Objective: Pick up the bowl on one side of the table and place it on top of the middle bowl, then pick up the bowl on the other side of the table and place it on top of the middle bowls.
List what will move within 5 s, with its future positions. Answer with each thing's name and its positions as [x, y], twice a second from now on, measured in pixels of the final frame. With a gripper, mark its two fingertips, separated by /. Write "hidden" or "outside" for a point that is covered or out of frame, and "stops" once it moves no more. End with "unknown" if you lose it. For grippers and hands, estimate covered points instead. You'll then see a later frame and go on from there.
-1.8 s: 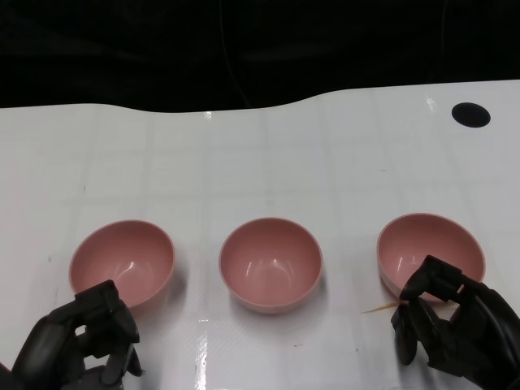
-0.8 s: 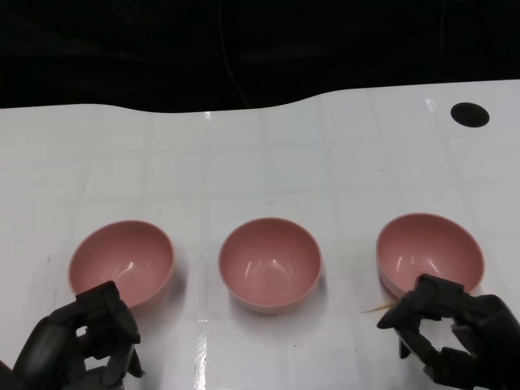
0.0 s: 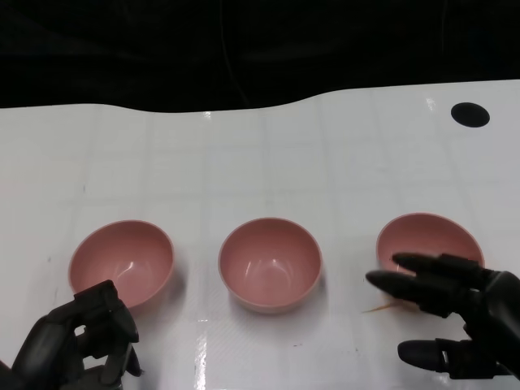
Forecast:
pink bowl: [431, 262] [431, 262] [431, 262] [431, 262] [434, 262] [437, 263] [434, 263] [430, 263] [421, 261] [384, 235] [339, 204]
right gripper: [399, 350]/[366, 276] [409, 330]/[391, 233] [416, 327]/[398, 233] [416, 339]/[395, 249] [413, 342]/[393, 256] [411, 345]/[390, 263] [410, 332]/[389, 270] [411, 321]/[402, 284] [406, 315]/[404, 282] [377, 293]/[374, 263] [341, 267]/[336, 239]

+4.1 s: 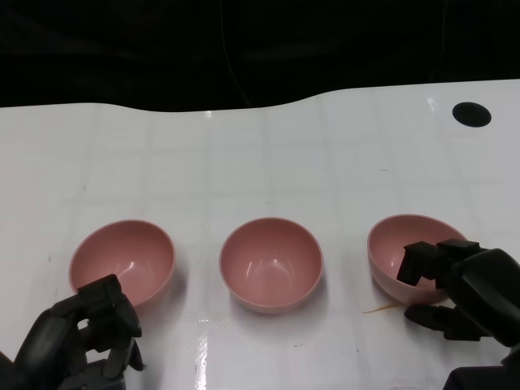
pink bowl: [419, 260] [375, 229] [330, 198] [291, 176] [273, 191] [259, 208] [260, 231] [270, 240] [277, 246] [279, 248] [271, 246]
left gripper: [142, 368]/[137, 335] [143, 367]/[139, 333] [145, 366]/[140, 332] [146, 365]/[142, 331] [148, 366]/[145, 331] [150, 367]/[147, 332] stops
right gripper: [405, 314]/[404, 281] [370, 288]/[366, 258] [334, 262]/[329, 235] [303, 244]/[295, 219] [287, 260]/[278, 236] [274, 277]/[263, 254] [277, 297]/[265, 274] [287, 304]/[275, 281] [294, 308]/[282, 284] [294, 306]/[282, 282] [286, 305]/[273, 282]

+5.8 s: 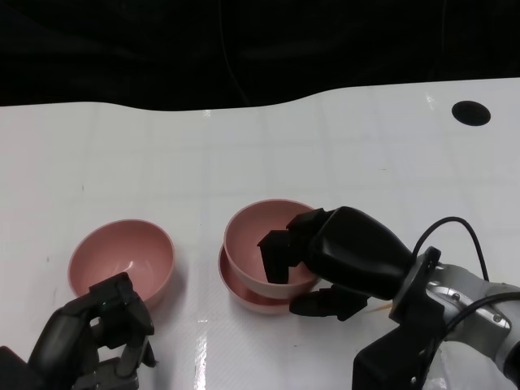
pink bowl: [275, 249] [285, 252] [285, 253] [278, 255] [273, 258] stops
pink bowl: [271, 266] [281, 267] [281, 269] [278, 266] [273, 263] stops
left gripper: [154, 365]/[150, 332] [154, 364]/[151, 332] [156, 364]/[153, 331] [158, 364]/[155, 330] [160, 363]/[158, 330] [161, 364]/[159, 331] [160, 364]/[158, 331] [155, 363]/[152, 330] [146, 361]/[142, 328] [134, 358]/[132, 325] [124, 344]/[127, 314]
right gripper: [290, 305]/[278, 281] [298, 308]/[286, 283] [296, 312]/[285, 288] [293, 311]/[269, 283] [292, 310]/[253, 271] [299, 307]/[255, 255] [334, 300]/[296, 238] [366, 295]/[339, 237] [382, 294]/[365, 262] [405, 297]/[388, 292] [415, 291]/[401, 287]

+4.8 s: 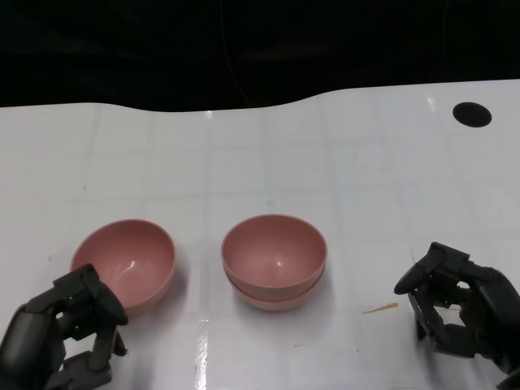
pink bowl: [122, 268] [122, 268] [122, 268] [122, 268] [122, 268] [122, 268] [122, 268] [108, 262] [107, 259] [111, 260] [112, 260]
left gripper: [123, 353]/[123, 322] [124, 325]/[134, 297] [132, 308]/[149, 273] [118, 343]/[126, 264] [128, 335]/[134, 247] [141, 331]/[146, 253] [148, 333]/[152, 260] [147, 332]/[151, 267] [147, 326]/[153, 265] [142, 311]/[153, 270] [142, 309]/[143, 281]
right gripper: [410, 294]/[396, 291] [423, 285]/[412, 280] [434, 278]/[425, 271] [429, 277]/[422, 271] [420, 278]/[412, 272] [412, 282]/[404, 276] [407, 284]/[399, 279] [401, 284]/[393, 278] stops

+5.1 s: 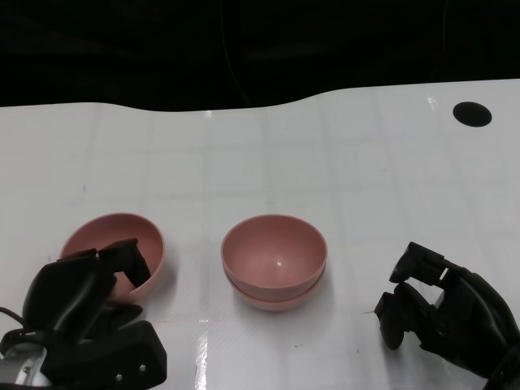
pink bowl: [112, 260] [121, 253] [128, 240] [129, 236] [131, 232] [146, 217] [167, 198] [201, 188] [234, 196] [261, 210] [272, 218]
left gripper: [142, 308]/[141, 284] [148, 303]/[147, 278] [152, 292]/[154, 267] [153, 287]/[154, 262] [154, 284]/[157, 259] [164, 273]/[170, 249] [178, 259]/[188, 235] [208, 249]/[220, 224] [235, 255]/[248, 228] [256, 267]/[270, 239] [263, 274]/[279, 245]
right gripper: [399, 286]/[392, 280] [398, 288]/[391, 282] [398, 290]/[390, 284] [398, 290]/[391, 284] [398, 290]/[391, 284] [398, 290]/[390, 285] [397, 291]/[389, 286] [395, 291]/[388, 286] [392, 291]/[384, 286] [387, 290]/[379, 285] [382, 289]/[374, 284]

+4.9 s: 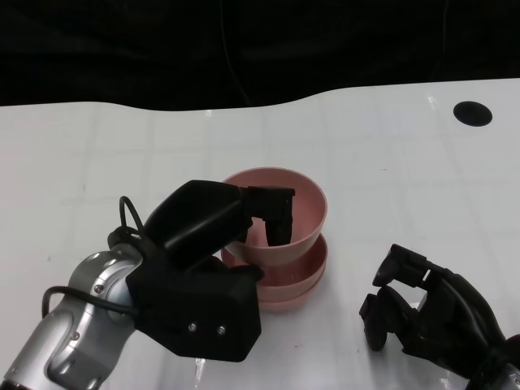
pink bowl: [273, 258] [273, 258] [273, 258] [273, 258] [273, 258] [273, 258] [274, 255] [276, 252] [276, 249] [274, 245] [274, 244]
pink bowl: [271, 217] [274, 221] [270, 227] [265, 235] [266, 239] [268, 240] [270, 241] [273, 241] stops
pink bowl: [273, 263] [273, 263] [273, 263] [273, 263] [273, 263] [273, 263] [274, 261] [276, 258] [276, 255] [274, 252] [274, 251]
left gripper: [263, 273]/[279, 244] [264, 276]/[280, 248] [261, 282]/[277, 254] [257, 289]/[274, 260] [258, 292]/[274, 264] [260, 294]/[276, 265] [262, 294]/[279, 265] [265, 293]/[281, 266] [267, 291]/[288, 262] [278, 295]/[303, 235] [283, 299]/[306, 227]
right gripper: [383, 288]/[375, 284] [382, 289]/[374, 284] [379, 290]/[371, 285] [377, 291]/[369, 287] [375, 292]/[367, 287] [373, 291]/[365, 286] [373, 292]/[365, 287] stops

